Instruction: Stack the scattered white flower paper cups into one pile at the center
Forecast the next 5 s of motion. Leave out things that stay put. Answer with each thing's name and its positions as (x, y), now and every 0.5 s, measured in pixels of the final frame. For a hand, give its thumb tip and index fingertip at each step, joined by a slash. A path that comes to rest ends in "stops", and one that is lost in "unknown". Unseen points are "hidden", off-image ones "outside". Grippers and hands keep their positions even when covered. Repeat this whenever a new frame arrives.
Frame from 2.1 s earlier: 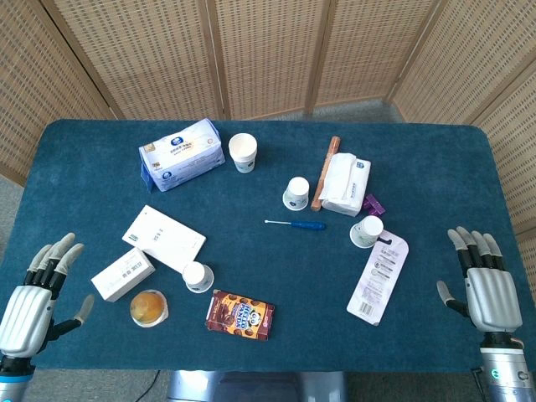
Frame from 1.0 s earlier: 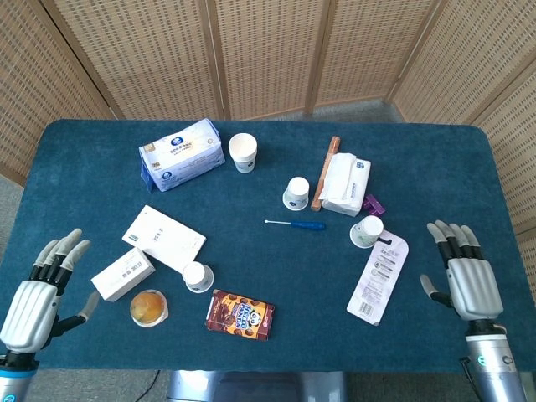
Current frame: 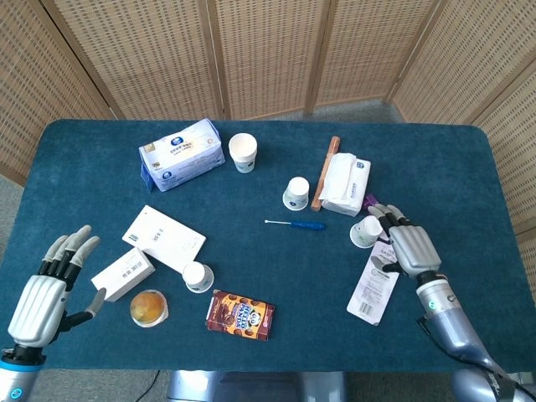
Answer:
white flower paper cup: (366, 232) (366, 232) (366, 232) (366, 232) (366, 232) (366, 232) (365, 233) (365, 234) (364, 235) (355, 243) (328, 257)
left robot hand: (104, 290)/(98, 239) (100, 290)/(92, 238) (90, 291)/(81, 239) (87, 291)/(76, 240) (89, 290)/(78, 239) (88, 290)/(78, 238) (88, 290)/(78, 238) (87, 290)/(76, 239) (88, 290)/(76, 239) (91, 289)/(82, 238) (94, 289)/(85, 238)
right robot hand: (373, 258)/(369, 209) (363, 248)/(357, 201) (360, 245)/(352, 201) (360, 243)/(352, 199) (362, 242)/(353, 198) (363, 241)/(353, 197) (362, 242)/(353, 202) (362, 242)/(356, 212) (363, 242)/(360, 221) (355, 249)/(349, 227) (329, 265)/(321, 240)

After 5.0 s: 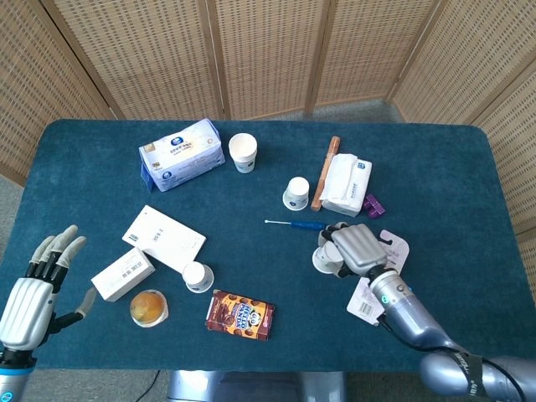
white flower paper cup: (328, 257) (307, 260) (298, 259) stops
white flower paper cup: (198, 276) (198, 276) (198, 276) (198, 276) (198, 276) (198, 276) (198, 276) (198, 276) (198, 277) (206, 265) (237, 253)
left robot hand: (94, 289)/(85, 238) (87, 290)/(77, 239) (85, 290)/(75, 240) (98, 292)/(95, 241) (116, 293)/(122, 244) (145, 291)/(157, 245) (177, 293)/(194, 251) (192, 292)/(207, 255) (198, 289)/(209, 263) (205, 278)/(216, 252) (233, 266)/(246, 240)
right robot hand: (329, 265)/(321, 240) (306, 266)/(297, 242) (298, 264)/(286, 233) (316, 259)/(301, 216) (341, 251)/(330, 204) (379, 245)/(376, 195) (395, 244)/(395, 193) (403, 246)/(404, 194) (407, 247)/(409, 194) stops

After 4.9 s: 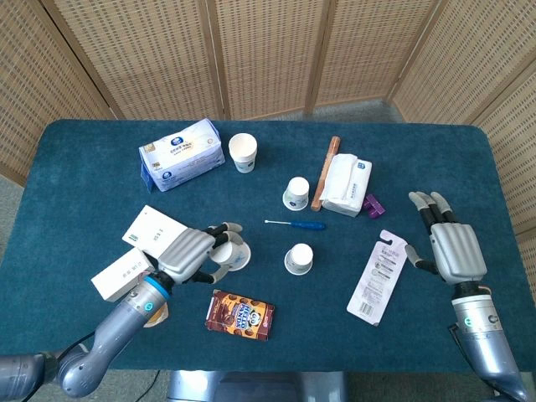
white flower paper cup: (231, 254) (261, 248) (285, 251) (295, 255) (298, 255) stops
left robot hand: (227, 267)/(240, 241) (258, 261)/(271, 236) (282, 263)/(297, 239) (294, 264)/(310, 239) (297, 250)/(316, 214) (301, 245)/(318, 201) (291, 245)/(305, 199) (296, 249)/(313, 206) (304, 247)/(320, 204) (293, 244)/(309, 200) (255, 237)/(271, 192)
right robot hand: (407, 246)/(410, 193) (412, 252)/(415, 198) (421, 254)/(426, 199) (427, 254)/(434, 199) (428, 253)/(435, 198) (428, 253)/(435, 198) (425, 253)/(433, 199) (428, 253)/(436, 199) (433, 252)/(442, 198) stops

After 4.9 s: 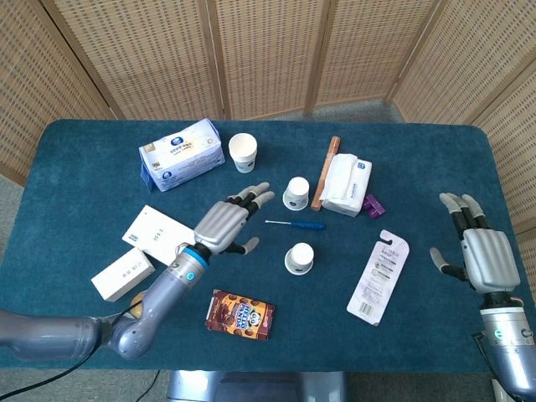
white flower paper cup: (296, 193) (296, 193) (296, 193) (296, 193) (296, 193) (294, 198) (295, 203) (299, 213) (299, 235) (299, 249) (299, 256)
left robot hand: (257, 240)/(273, 194) (248, 226)/(263, 183) (252, 217)/(266, 176) (271, 213)/(286, 175) (287, 212)/(302, 175) (294, 214)/(308, 187) (299, 212)/(310, 193) (300, 220)/(312, 201) (298, 244)/(314, 225) (301, 255)/(316, 238) (301, 261)/(324, 234)
right robot hand: (432, 249)/(441, 195) (435, 247)/(444, 193) (440, 245)/(449, 191) (448, 243)/(459, 189) (458, 243)/(472, 188) (464, 243)/(481, 188) (465, 244)/(481, 188) (461, 244)/(476, 188) (464, 248)/(481, 192) (469, 250)/(486, 194) (472, 250)/(490, 195)

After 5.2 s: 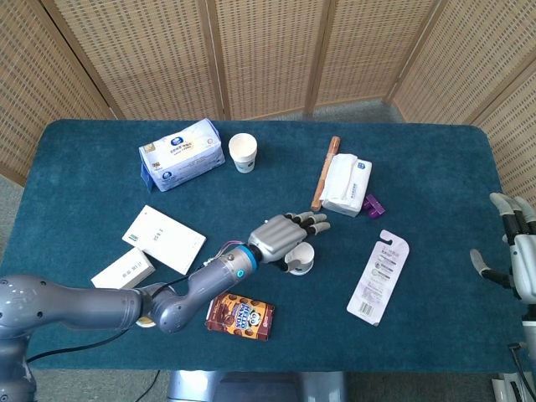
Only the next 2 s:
left robot hand: (299, 262)/(329, 225) (250, 251)/(274, 209) (162, 262)/(171, 211) (93, 288)/(86, 235) (88, 286)/(80, 234)
right robot hand: (473, 250)/(492, 195) (464, 248)/(477, 193) (466, 250)/(476, 196) (461, 256)/(469, 203) (456, 262)/(465, 208)

